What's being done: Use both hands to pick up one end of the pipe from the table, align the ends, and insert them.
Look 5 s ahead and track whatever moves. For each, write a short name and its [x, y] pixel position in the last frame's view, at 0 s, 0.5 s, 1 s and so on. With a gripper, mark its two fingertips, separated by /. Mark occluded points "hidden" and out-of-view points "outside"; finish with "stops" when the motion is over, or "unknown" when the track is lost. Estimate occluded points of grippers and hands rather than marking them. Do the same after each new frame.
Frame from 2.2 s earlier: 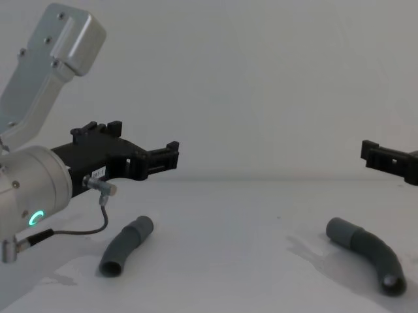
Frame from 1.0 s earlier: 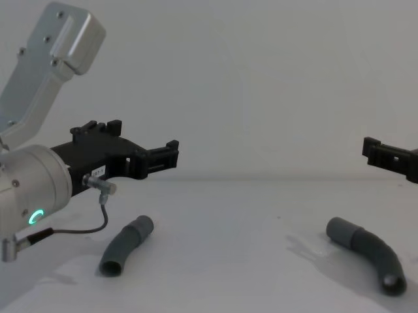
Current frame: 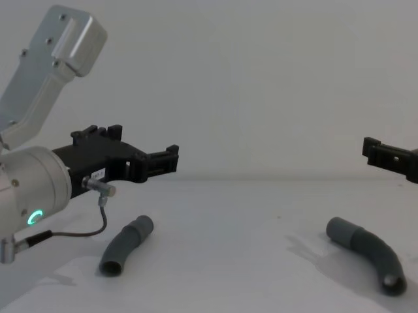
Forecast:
gray corrugated pipe with white connector: [127, 243] [127, 243] [127, 243] [127, 243] [127, 243] [127, 243] [127, 243] [124, 242] [120, 240] stops
left gripper: [116, 130]/[174, 150] [107, 157]/[164, 174] [101, 182]/[158, 196] [100, 200]/[154, 214] [95, 213]/[147, 227] [97, 222]/[148, 236] [101, 226]/[150, 240] [112, 230]/[146, 240] [120, 232]/[140, 239] stops

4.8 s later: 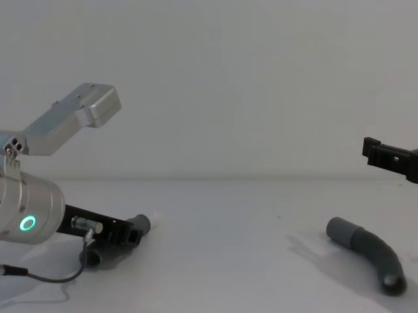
right gripper: [368, 144]/[417, 127] [372, 153]/[417, 135] [381, 190]/[417, 169] [374, 213]/[417, 190] [357, 223]/[410, 199] [347, 237]/[402, 213] [339, 249]/[395, 227] [336, 252]/[391, 233] [338, 254]/[390, 237] [339, 255]/[388, 239] [342, 255]/[384, 241]

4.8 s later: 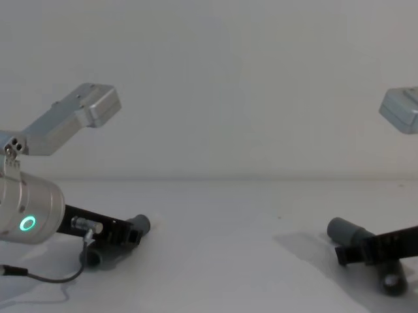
gray corrugated pipe with white connector: [118, 238] [118, 238] [118, 238] [118, 238] [117, 234] [116, 222] [116, 197] [119, 179] [128, 176] [140, 178] [150, 180]
gray corrugated pipe with gray socket: [370, 251] [370, 251] [368, 252] [366, 253] [365, 247] [362, 231] [348, 209] [336, 196] [328, 201] [322, 207] [314, 209]
left gripper: [123, 233]/[137, 238] [123, 233]/[137, 238] [123, 233]/[137, 238] [123, 233]/[137, 238] [123, 228]/[137, 234] [122, 215]/[136, 222] [121, 189]/[136, 200] [124, 170]/[139, 184] [136, 165]/[147, 183] [148, 166]/[155, 186] [158, 167]/[164, 188]
right gripper: [341, 255]/[386, 240] [344, 255]/[382, 242] [347, 254]/[377, 243] [351, 254]/[373, 245] [352, 248]/[370, 240] [348, 232]/[366, 223] [333, 209]/[353, 199] [320, 197]/[340, 185] [312, 204]/[328, 187] [304, 212]/[319, 192] [297, 214]/[311, 193]

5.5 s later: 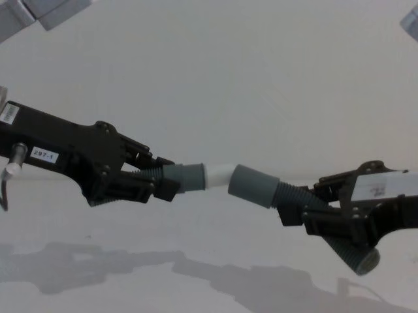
gray corrugated pipe with white connector: [159, 182] [167, 185] [169, 183] [161, 186] [159, 187] [157, 187] [155, 189] [158, 188] [160, 188] stops
gray corrugated pipe with gray socket: [307, 211] [309, 213] [312, 220] [316, 222] [318, 222] [316, 227] [314, 230] [313, 229] [312, 229] [310, 229] [308, 225]
left gripper: [168, 169]/[172, 191] [175, 171]/[179, 194] [178, 170]/[182, 193] [172, 173]/[175, 197] [169, 175]/[172, 198] [168, 175]/[172, 198] [165, 176]/[168, 200] [168, 176]/[172, 199] [171, 176]/[175, 198] [173, 175]/[177, 198] [173, 179]/[176, 201]
right gripper: [289, 216]/[303, 194] [287, 216]/[302, 195] [294, 220]/[308, 200] [298, 222]/[312, 202] [300, 222]/[314, 202] [298, 227]/[312, 207] [296, 230]/[309, 209] [294, 230]/[308, 209] [293, 230]/[307, 209] [291, 229]/[305, 209] [290, 226]/[303, 207]

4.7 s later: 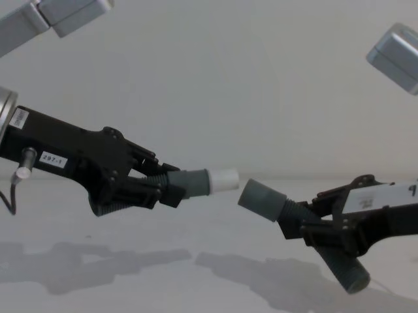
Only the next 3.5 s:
gray corrugated pipe with white connector: [163, 187] [162, 192] [165, 195] [168, 193] [172, 195] [179, 201] [180, 207] [177, 209]
gray corrugated pipe with gray socket: [308, 228] [308, 223] [310, 223] [311, 227] [313, 226] [315, 222] [319, 219] [323, 218]
left gripper: [174, 175]/[177, 198] [172, 181]/[176, 203] [174, 184]/[178, 205] [178, 181]/[183, 203] [182, 183]/[187, 205] [189, 190]/[194, 212] [191, 195]/[194, 218] [188, 196]/[190, 219]
right gripper: [289, 229]/[303, 209] [290, 224]/[304, 205] [291, 224]/[304, 204] [292, 228]/[305, 208] [294, 227]/[307, 207] [297, 224]/[309, 203] [300, 223]/[310, 200] [303, 224]/[312, 200]

